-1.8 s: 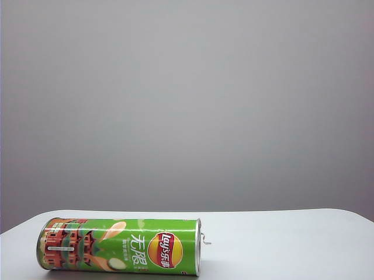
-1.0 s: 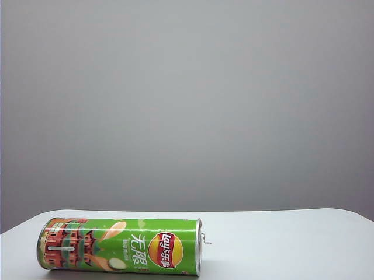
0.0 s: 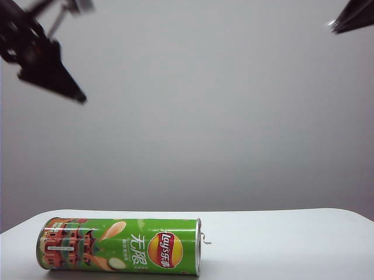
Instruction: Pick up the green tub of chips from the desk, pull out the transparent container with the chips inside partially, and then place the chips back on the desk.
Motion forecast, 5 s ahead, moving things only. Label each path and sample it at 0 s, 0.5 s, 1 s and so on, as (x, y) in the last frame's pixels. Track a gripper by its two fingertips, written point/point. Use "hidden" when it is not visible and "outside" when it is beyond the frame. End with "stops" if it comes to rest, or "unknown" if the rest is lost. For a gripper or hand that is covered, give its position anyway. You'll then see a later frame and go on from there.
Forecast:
green tub of chips: (119, 246) (119, 246) (119, 246) (119, 246) (116, 247) (118, 245) (114, 243) (118, 202) (131, 160) (143, 123) (151, 114)
transparent container with chips: (124, 246) (124, 246) (124, 246) (124, 246) (121, 247) (123, 245) (119, 242) (123, 202) (135, 159) (147, 122) (155, 112)
robot's left gripper: (80, 92)/(82, 95) (95, 142)/(94, 151) (99, 195)/(92, 206) (114, 189)/(98, 222) (108, 230)/(87, 269) (114, 230)/(99, 266) (111, 231)/(100, 263) (112, 195)/(103, 224) (128, 138)/(124, 161) (133, 123)/(131, 144) (146, 112)/(147, 133)
robot's right gripper: (339, 26)/(341, 27) (299, 86)/(299, 86) (279, 117)/(279, 117) (266, 126)/(267, 126) (261, 121)/(261, 121) (261, 125)/(261, 125) (260, 124)/(260, 124) (257, 120)/(258, 120) (235, 54)/(237, 59) (235, 44)/(238, 56) (229, 48)/(232, 59)

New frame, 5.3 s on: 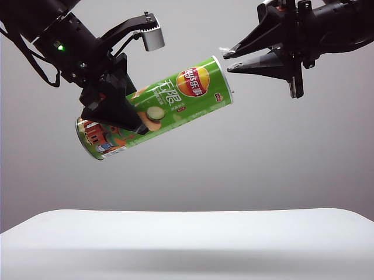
green tub of chips: (155, 109) (157, 107) (161, 105) (162, 102) (161, 103) (162, 107) (153, 118) (157, 111) (159, 111) (159, 113) (162, 114)
transparent container with chips: (159, 107) (161, 106) (165, 103) (165, 100) (165, 101) (166, 105) (157, 117) (161, 110) (163, 110) (164, 112) (171, 112)
robot's left gripper: (143, 108)/(145, 129) (144, 107)/(146, 129) (149, 104)/(151, 125) (150, 103)/(152, 121) (148, 105)/(151, 124) (148, 107)/(150, 125) (138, 118)/(139, 138) (143, 109)/(146, 129) (148, 108)/(150, 127) (145, 112)/(146, 131) (144, 113)/(145, 132)
robot's right gripper: (227, 54)/(230, 66) (224, 61)/(228, 72) (220, 59)/(223, 70) (213, 58)/(215, 67) (214, 62)/(215, 66) (228, 68)/(229, 71) (243, 71)/(244, 74) (227, 74)/(231, 85) (222, 79)/(222, 80) (224, 82)/(225, 83) (244, 89)/(244, 90)

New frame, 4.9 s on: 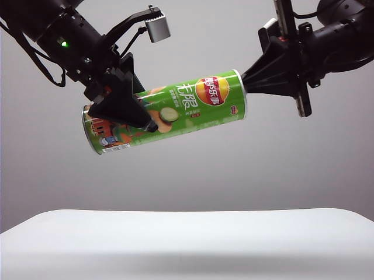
green tub of chips: (165, 112) (153, 121) (146, 128) (140, 133) (138, 143) (139, 208) (143, 231) (147, 242) (151, 252) (149, 259) (150, 258)
transparent container with chips: (169, 111) (177, 117) (184, 121) (184, 128) (188, 138) (194, 205) (198, 229) (202, 241) (205, 251) (208, 257) (207, 255)
robot's left gripper: (146, 111)/(148, 130) (143, 114)/(144, 133) (132, 124)/(132, 144) (130, 129)/(129, 146) (128, 136)/(125, 153) (129, 203)/(122, 224) (138, 247)/(132, 272) (139, 246)/outside (146, 211)/(143, 241) (125, 174)/(125, 198) (51, 69)/(63, 83)
robot's right gripper: (238, 87)/(238, 88) (250, 90)/(250, 91) (261, 92)/(262, 93) (266, 101)/(266, 103) (257, 80)/(278, 118) (257, 76)/(277, 114) (256, 75)/(276, 115) (256, 75)/(276, 115) (282, 125)/(314, 155) (293, 141)/(328, 159) (311, 76)/(348, 106)

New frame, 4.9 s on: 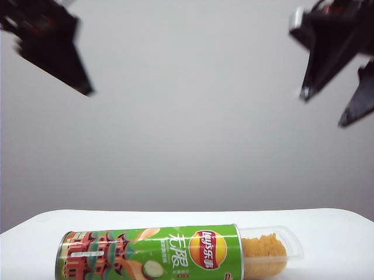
robot's left gripper: (74, 79)/(88, 93) outside outside outside outside outside outside outside outside outside outside
robot's right gripper: (308, 94)/(344, 121) (324, 4)/(366, 37) outside outside outside outside outside outside outside outside outside

